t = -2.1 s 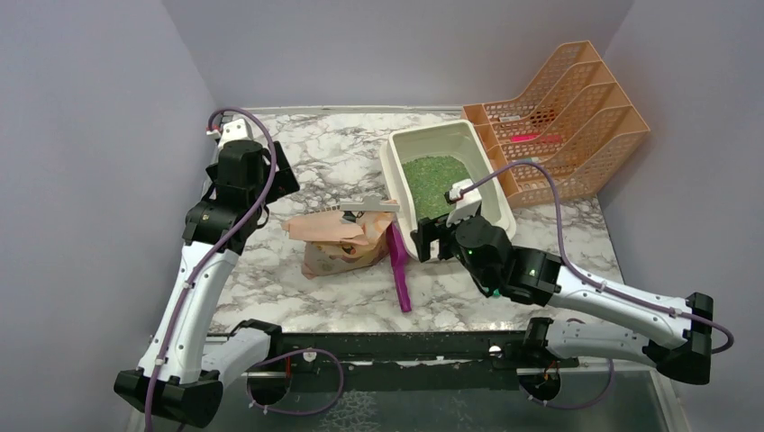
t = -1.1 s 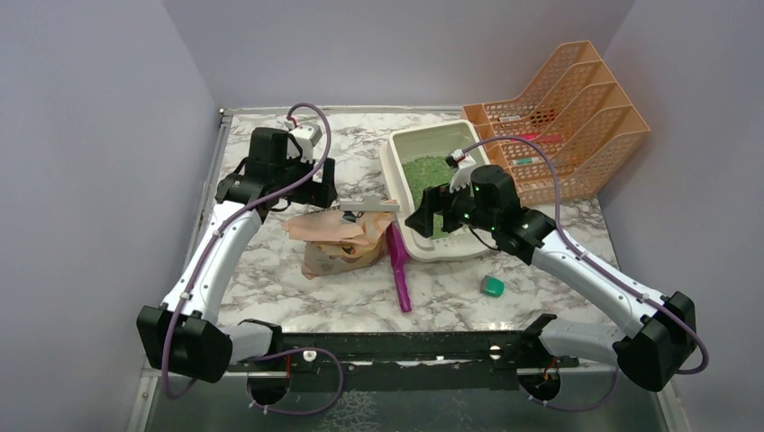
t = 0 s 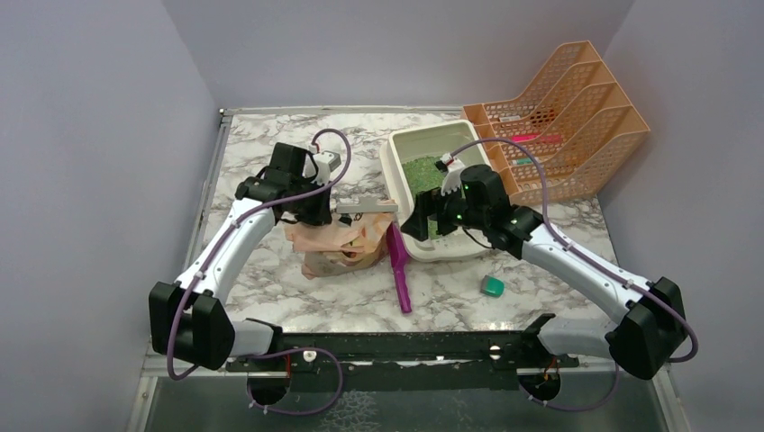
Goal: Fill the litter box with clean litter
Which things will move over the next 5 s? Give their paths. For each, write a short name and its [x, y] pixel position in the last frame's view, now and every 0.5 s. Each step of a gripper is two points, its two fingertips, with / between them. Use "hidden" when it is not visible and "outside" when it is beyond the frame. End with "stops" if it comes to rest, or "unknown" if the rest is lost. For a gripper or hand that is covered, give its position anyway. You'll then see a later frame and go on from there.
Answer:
robot's left gripper: [328, 219]/[330, 219] [328, 228]/[329, 228] [311, 215]/[312, 215] [308, 208]/[331, 226] [323, 225]/[335, 236] [323, 228]/[323, 228] [307, 215]/[322, 231] [328, 233]/[329, 234] [322, 241]/[322, 241] stops
robot's right gripper: [403, 227]/[428, 216] [395, 223]/[419, 212] [383, 220]/[401, 204] [367, 209]/[378, 184] [373, 214]/[382, 185] [360, 213]/[361, 186] [364, 220]/[363, 203] [364, 219]/[363, 203] [359, 214]/[357, 194] [357, 220]/[356, 211] [357, 218]/[356, 211]

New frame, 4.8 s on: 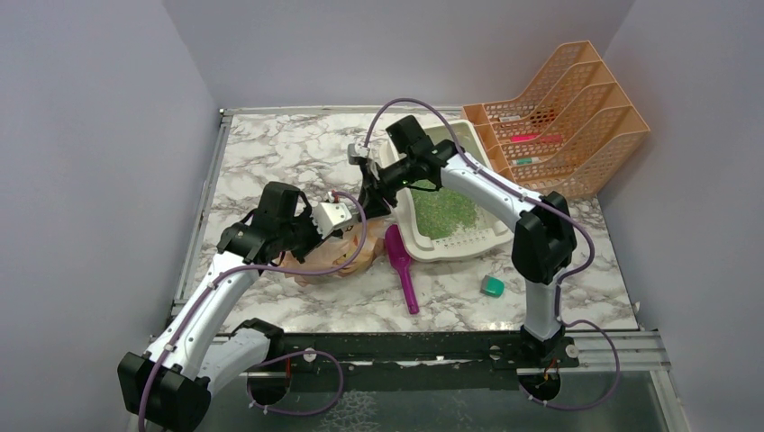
long white bag clip: [361, 214] [361, 214] [366, 180] [401, 201] [412, 270] [393, 289] [375, 308] [365, 316] [365, 310] stops
robot's left gripper: [319, 241]/[319, 242] [319, 241]/[319, 242] [319, 241]/[319, 241] [316, 226]/[326, 242] [313, 209]/[336, 238] [291, 181]/[327, 201] [279, 184]/[319, 193] [279, 191]/[318, 190] [281, 193]/[318, 187] [285, 191]/[323, 188] [277, 191]/[312, 177]
robot's right gripper: [358, 220]/[356, 210] [356, 216]/[355, 210] [368, 179]/[371, 171] [405, 191]/[410, 185] [412, 273]/[415, 268] [382, 317]/[384, 311] [358, 308]/[361, 303] [360, 303]/[364, 298] [364, 285]/[382, 268] [393, 223]/[426, 205] [382, 230]/[393, 200]

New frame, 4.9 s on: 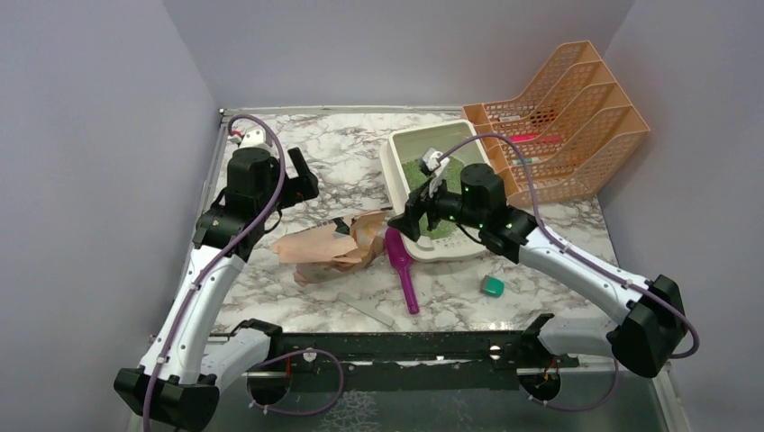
robot's left gripper: [279, 188]/[315, 178] [275, 202]/[308, 187] [273, 223]/[306, 210] [269, 226]/[303, 213] [266, 233]/[299, 222] [239, 224]/[276, 212] [267, 231]/[303, 230] [302, 209]/[331, 225] [313, 225]/[325, 242] [323, 230]/[323, 231] [320, 235]/[320, 235]
robot's right gripper: [390, 220]/[409, 195] [362, 234]/[363, 200] [350, 261]/[341, 224] [344, 240]/[344, 205] [320, 225]/[320, 221] [313, 217]/[313, 217] [316, 213]/[316, 213] [327, 224]/[328, 223] [332, 226]/[332, 225] [338, 211]/[341, 203] [376, 204]/[387, 186]

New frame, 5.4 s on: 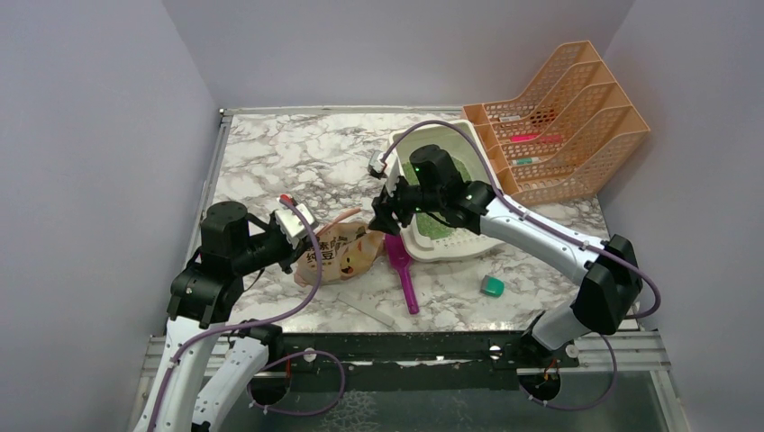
robot's left gripper: [320, 236]/[320, 237] [319, 237]/[320, 237] [319, 238]/[320, 238] [319, 238]/[320, 239] [320, 239]/[320, 239] [320, 239]/[320, 239] [319, 239]/[319, 239] [319, 239]/[319, 239] [317, 237]/[318, 237] [311, 225]/[325, 244] [305, 208]/[325, 230]
robot's right gripper: [369, 226]/[378, 207] [363, 223]/[369, 209] [355, 212]/[356, 211] [367, 202]/[384, 189] [386, 235]/[389, 205] [377, 259]/[371, 234] [366, 255]/[361, 231] [358, 249]/[358, 248] [368, 255]/[366, 250] [391, 241]/[401, 209] [408, 279]/[427, 262]

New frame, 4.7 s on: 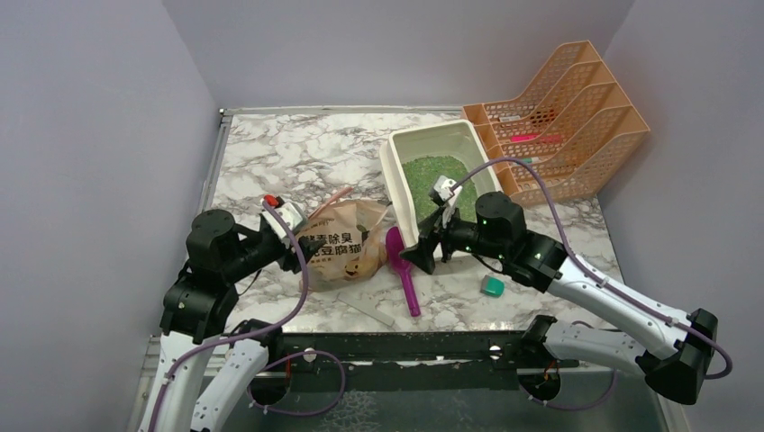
magenta plastic scoop: [402, 271] [402, 271] [402, 271] [403, 271] [407, 276] [406, 284] [409, 292] [403, 264] [382, 250] [382, 244] [378, 246]
robot's left gripper: [309, 216]/[326, 238] [302, 202]/[324, 224] [289, 193]/[324, 218] [285, 196]/[322, 218] [282, 197]/[319, 217] [284, 198]/[320, 217] [286, 197]/[323, 218] [309, 195]/[338, 216] [336, 195]/[352, 215] [341, 215]/[352, 237] [343, 218]/[349, 228]
robot's right gripper: [400, 252]/[417, 225] [411, 291]/[430, 277] [406, 304]/[428, 292] [398, 296]/[417, 287] [412, 299]/[421, 296] [414, 308]/[422, 304] [420, 321]/[427, 315] [421, 292]/[426, 283] [411, 267]/[415, 256] [411, 259]/[415, 248] [403, 261]/[407, 249]

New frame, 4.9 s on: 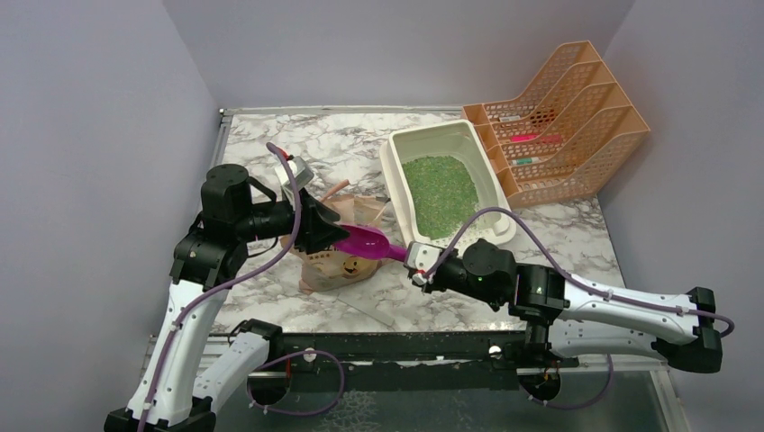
magenta plastic scoop: [378, 246] [375, 245] [377, 204] [381, 160] [380, 125] [375, 129] [382, 145] [384, 151] stops
robot's left gripper: [341, 216]/[350, 231] [343, 221]/[347, 228] [340, 209]/[341, 210] [347, 138]/[348, 139] [344, 116]/[345, 116] [336, 117]/[336, 117] [343, 134]/[343, 134] [348, 141]/[349, 141] stops
robot's right gripper: [405, 260]/[409, 249] [400, 259]/[404, 247] [392, 257]/[405, 225] [426, 152]/[451, 135] [429, 155]/[436, 159] [434, 137]/[434, 139] [430, 152]/[425, 150] [416, 157]/[412, 155] stops

